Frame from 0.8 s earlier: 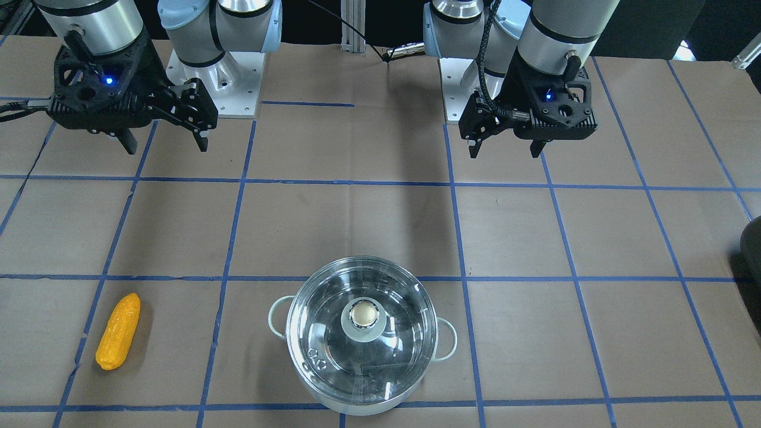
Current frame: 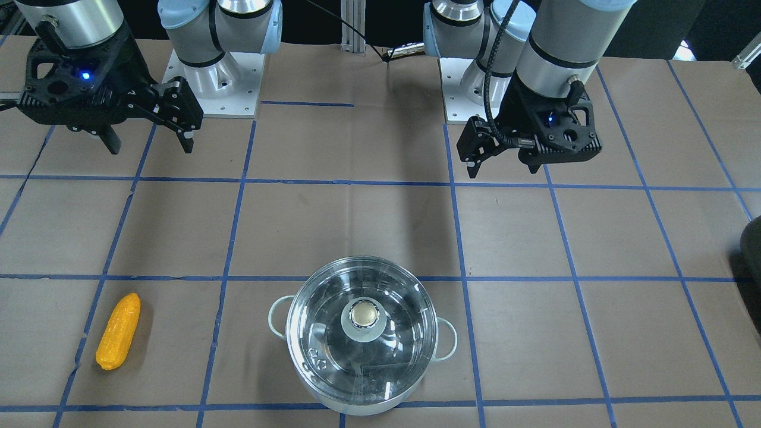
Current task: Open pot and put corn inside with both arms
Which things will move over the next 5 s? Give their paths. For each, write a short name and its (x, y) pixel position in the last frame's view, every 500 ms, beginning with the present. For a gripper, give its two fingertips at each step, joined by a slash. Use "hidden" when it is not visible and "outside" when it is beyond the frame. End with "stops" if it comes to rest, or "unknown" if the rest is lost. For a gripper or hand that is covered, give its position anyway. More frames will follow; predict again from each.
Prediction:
yellow corn cob: (118, 331) (118, 331) (118, 331) (117, 331) (116, 331) (148, 320) (189, 308) (246, 305) (349, 329) (363, 340) (362, 340)
glass pot lid: (363, 328) (363, 328) (363, 328) (363, 328) (363, 328) (402, 322) (452, 314) (498, 310) (534, 320) (534, 331) (533, 332)
robot's left gripper: (528, 171)/(473, 174) (492, 233)/(434, 240) (417, 287)/(360, 295) (392, 305)/(336, 314) (390, 308)/(337, 317) (378, 314)/(349, 318) (408, 302)/(376, 306) (531, 288)/(501, 290) (561, 305)/(535, 305) (552, 320)/(529, 319) (569, 318)/(524, 318)
robot's right gripper: (191, 154)/(124, 154) (159, 231)/(98, 231) (126, 307)/(72, 309) (144, 332)/(101, 334) (135, 333)/(116, 333) (106, 301)/(84, 302) (126, 285)/(105, 285) (269, 300)/(247, 304) (365, 317)/(344, 321) (373, 334)/(354, 337) (373, 337)/(351, 340)

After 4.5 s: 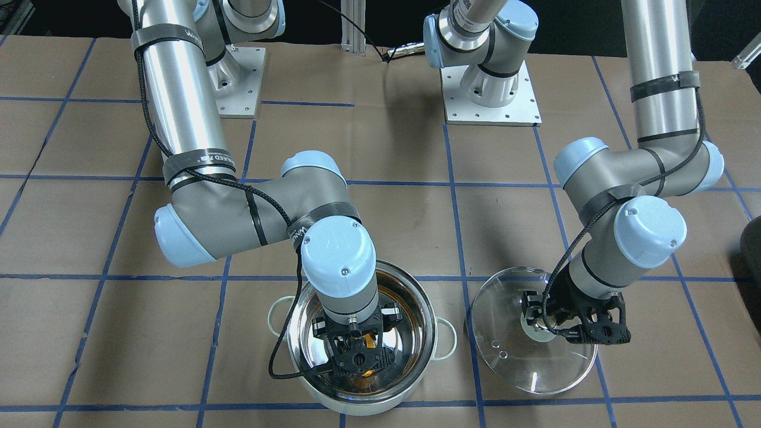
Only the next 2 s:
robot's left gripper: (552, 319)/(529, 319) (569, 318)/(524, 318) (547, 249)/(496, 249) (529, 198)/(474, 194) (531, 179)/(475, 175)
robot's right gripper: (373, 334)/(354, 337) (372, 337)/(351, 341) (381, 291)/(326, 301) (311, 180)/(248, 185) (252, 128)/(190, 129)

